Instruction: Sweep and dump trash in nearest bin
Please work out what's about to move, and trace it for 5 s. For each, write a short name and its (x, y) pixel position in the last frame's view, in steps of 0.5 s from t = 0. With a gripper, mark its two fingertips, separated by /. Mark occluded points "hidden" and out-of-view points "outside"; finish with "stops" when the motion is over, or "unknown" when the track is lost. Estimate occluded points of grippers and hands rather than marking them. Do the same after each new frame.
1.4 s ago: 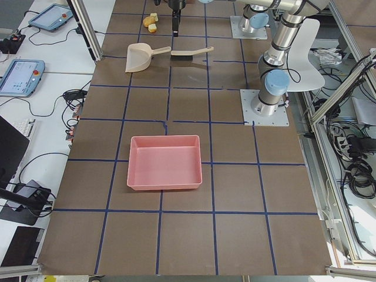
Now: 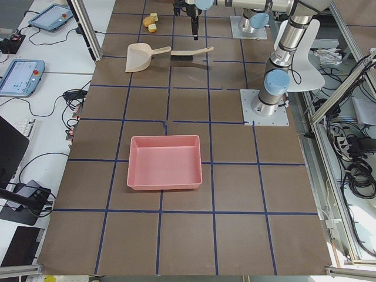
beige dustpan: (142, 57) (142, 57) (142, 57) (142, 57) (142, 57) (142, 57) (140, 49) (139, 39) (138, 34) hidden hidden
beige brush with black bristles: (188, 54) (188, 54) (188, 54) (188, 54) (188, 54) (188, 54) (188, 53) (188, 51) (182, 46) (170, 36) (159, 26)
robot's left gripper: (196, 40)/(196, 30) (203, 47)/(203, 38) (204, 54)/(205, 45) (203, 54)/(204, 46) (203, 54)/(204, 48) (204, 54)/(204, 50) (204, 53)/(204, 51) (204, 52)/(205, 50) (203, 49)/(203, 47) (193, 36)/(193, 35) (177, 25)/(177, 23)
robot's right gripper: outside (165, 10)/(165, 1) (157, 34)/(157, 25) (158, 51)/(158, 42) (160, 55)/(160, 46) (161, 56)/(161, 49) (161, 55)/(161, 51) (159, 47)/(159, 44) (160, 19)/(160, 17) outside outside

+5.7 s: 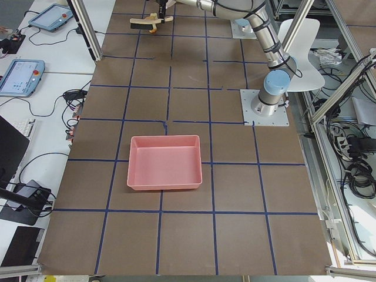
beige dustpan: (168, 1) (166, 6) (164, 10) (163, 12) (163, 11) (162, 11) (162, 11) (162, 11) (161, 10) (155, 4) hidden
beige brush with black bristles: (147, 23) (149, 26) (151, 29) (154, 26) (158, 19) (162, 12) (167, 7) (173, 3) (171, 0) (164, 15) (172, 32)
orange bread roll: (149, 21) (149, 21) (149, 21) (150, 18) (154, 13) (157, 8) (157, 7) (157, 7) (156, 6) (151, 1) hidden
yellow-orange food lump: (152, 28) (152, 27) (153, 27) (155, 24) (159, 21) (162, 17) (164, 17) (165, 16) (164, 16) (158, 9) hidden
pale yellow chunk: (154, 16) (154, 16) (154, 16) (156, 15) (160, 12) (163, 9) (164, 9) (165, 8) (164, 8) (159, 2) hidden
robot's left gripper: (163, 23)/(163, 21) (161, 28)/(162, 26) (163, 31)/(164, 29) (165, 31)/(166, 29) (168, 26)/(169, 25) (175, 18)/(176, 16) (180, 14)/(181, 13) (184, 8)/(186, 6) (180, 4)/(182, 2) (176, 14)/(177, 12) (195, 40)/(195, 38)

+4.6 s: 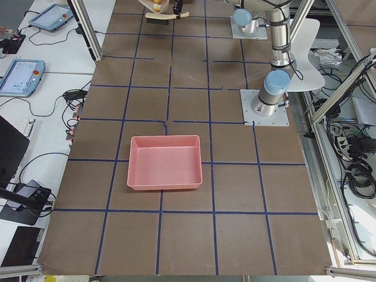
beige brush with black bristles: (163, 18) (174, 35) (184, 52) (186, 55) stops
robot's left gripper: (178, 18)/(179, 16) (198, 43)/(198, 41) (203, 51)/(203, 49) (202, 52)/(202, 50) (202, 53)/(202, 51) (203, 54)/(203, 52) (204, 54)/(204, 52) (204, 55)/(204, 51) (203, 54)/(203, 48) (188, 47)/(191, 38) (175, 38)/(178, 28)

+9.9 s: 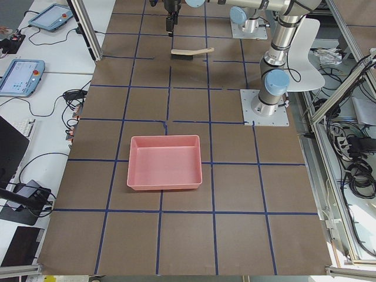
beige dustpan: hidden hidden (146, 0) (144, 14) (143, 31) (142, 46) (144, 50) (145, 54) stops
robot's right gripper: outside outside outside (162, 11)/(163, 8) (160, 34)/(161, 32) (163, 48)/(163, 45) (165, 51)/(165, 49) (165, 51)/(165, 49) (164, 51)/(165, 46) (161, 46)/(161, 39) (157, 17)/(159, 10)

